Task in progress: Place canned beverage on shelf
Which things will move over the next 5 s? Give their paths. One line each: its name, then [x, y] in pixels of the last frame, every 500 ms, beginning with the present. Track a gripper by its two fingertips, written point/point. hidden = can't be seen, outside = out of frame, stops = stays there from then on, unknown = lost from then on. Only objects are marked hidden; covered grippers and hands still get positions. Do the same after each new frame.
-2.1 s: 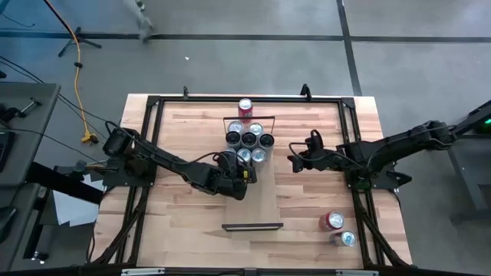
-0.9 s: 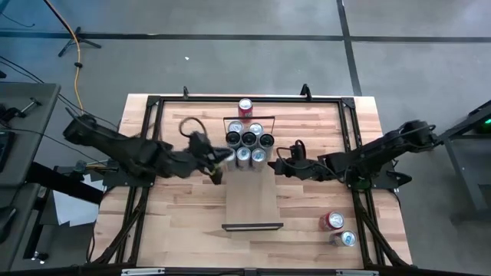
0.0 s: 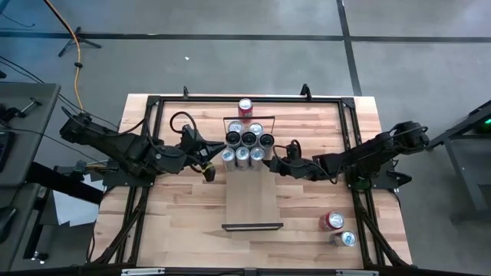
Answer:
robot's left gripper: [224, 143]/[224, 143] [217, 140]/[217, 140] [207, 149]/[207, 149] [212, 154]/[212, 154] [212, 152]/[212, 152] [212, 152]/[212, 152] [212, 152]/[212, 152] [212, 152]/[212, 152] [212, 150]/[212, 152] [212, 149]/[212, 153] [211, 143]/[212, 154]
robot's right gripper: [263, 161]/[263, 161] [275, 162]/[275, 162] [299, 137]/[299, 137] [298, 140]/[298, 140] [298, 141]/[298, 141] [298, 141]/[298, 141] [297, 142]/[297, 142] [296, 146]/[296, 137] [295, 154]/[295, 139] [315, 178]/[321, 167] [346, 223]/[360, 209]

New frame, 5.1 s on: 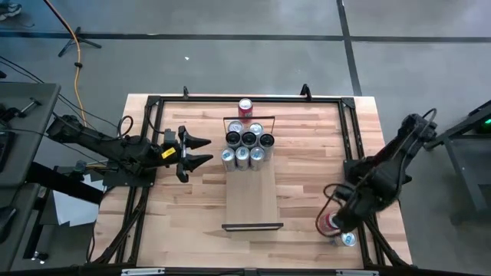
slim blue and silver can: [343, 239] [343, 239] [343, 239] [343, 239] [345, 238] [348, 238] [345, 245] [306, 247] [261, 188] [252, 180] [254, 185]
robot's left gripper: [211, 143]/[212, 154] [212, 142]/[212, 154] [211, 141]/[212, 153] [211, 141]/[212, 153] [212, 142]/[213, 153] [212, 142]/[213, 154] [211, 141]/[212, 153] [202, 129]/[204, 142] [200, 125]/[202, 137] [205, 144]/[207, 157] [217, 173]/[218, 186]
robot's right gripper: [346, 228]/[362, 215] [347, 243]/[363, 231] [345, 243]/[360, 230] [346, 245]/[361, 233] [344, 245]/[359, 233] [345, 242]/[359, 232] [355, 254]/[363, 245] [317, 241]/[318, 230] [277, 190]/[280, 177] [267, 185]/[271, 174] [273, 193]/[277, 181]

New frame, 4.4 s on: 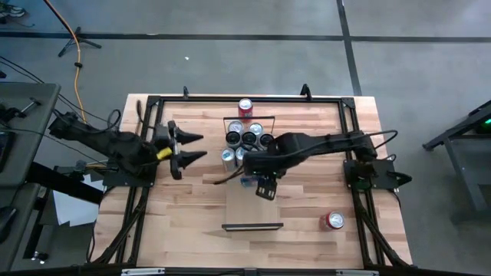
slim blue and silver can: [252, 179] [254, 184] [256, 189] [258, 193] [259, 194] hidden hidden hidden [260, 192] stops
robot's left gripper: [204, 137]/[206, 150] [213, 167]/[215, 181] [231, 187]/[233, 197] [240, 194]/[240, 194] [250, 194]/[250, 194] [252, 192]/[252, 192] [251, 193]/[251, 193] [237, 188]/[237, 188] [220, 191]/[220, 191] [203, 167]/[203, 167] [202, 168]/[202, 168]
robot's right gripper: [264, 186]/[268, 174] [274, 192]/[277, 181] [270, 194]/[273, 182] [270, 195]/[273, 183] [270, 195]/[272, 183] [269, 195]/[272, 183] [259, 199]/[261, 185] [258, 192]/[258, 176] [282, 181]/[285, 165] [271, 192]/[268, 175] [262, 198]/[255, 182]

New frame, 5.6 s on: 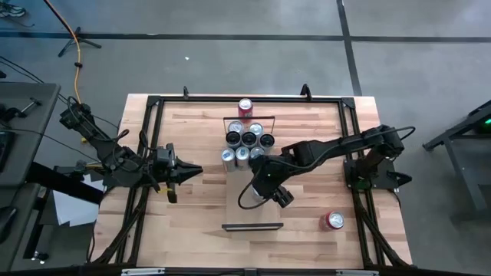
robot's right gripper: [262, 197]/[253, 184] [264, 196]/[254, 183] [262, 197]/[253, 185] [267, 189]/[263, 177] [269, 166]/[273, 154] [272, 170]/[276, 159] [270, 161]/[275, 150] [268, 158]/[272, 147] stops

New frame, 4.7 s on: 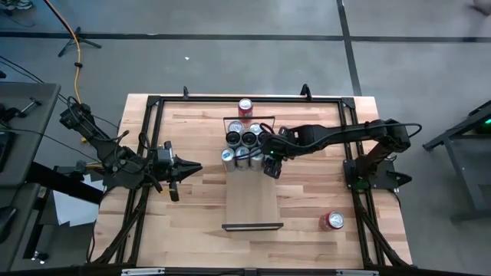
robot's left gripper: [201, 165]/[201, 165] [201, 165]/[201, 165] [201, 165]/[201, 165] [201, 165]/[201, 165] [199, 163]/[199, 163] [195, 153]/[195, 153] [205, 146]/[205, 146] [205, 145]/[205, 145] [205, 145]/[205, 145] [205, 139]/[205, 147] [203, 135]/[204, 148]
robot's right gripper: [266, 161]/[270, 150] [265, 159]/[270, 148] [265, 159]/[270, 148] [265, 161]/[270, 146] [275, 164]/[281, 144] [293, 169]/[299, 151] [293, 152]/[289, 135] stops

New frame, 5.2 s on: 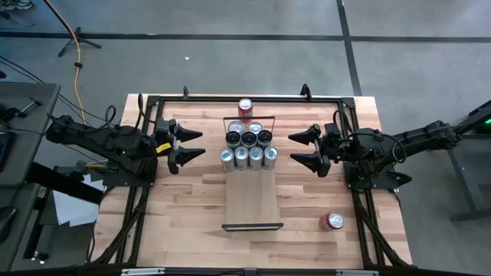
red soda can: [331, 222] [331, 222] [331, 222] hidden hidden hidden hidden hidden [253, 191] [254, 193] [255, 196]
robot's left gripper: [203, 135]/[204, 148] [203, 135]/[205, 149] [203, 136]/[205, 150] [203, 136]/[205, 150] [203, 137]/[205, 151] [203, 137]/[205, 151] [203, 137]/[205, 151] [204, 141]/[204, 155] [211, 163]/[209, 177] [228, 199]/[228, 200] [240, 192]/[240, 192]
robot's right gripper: [291, 154]/[288, 137] [292, 174]/[290, 166] [323, 210]/[339, 198] [325, 226]/[344, 214] [325, 229]/[343, 217] [322, 230]/[336, 220] [323, 215]/[337, 205] [279, 188]/[290, 177] [257, 192]/[263, 177] [260, 194]/[264, 178] [261, 199]/[263, 183]

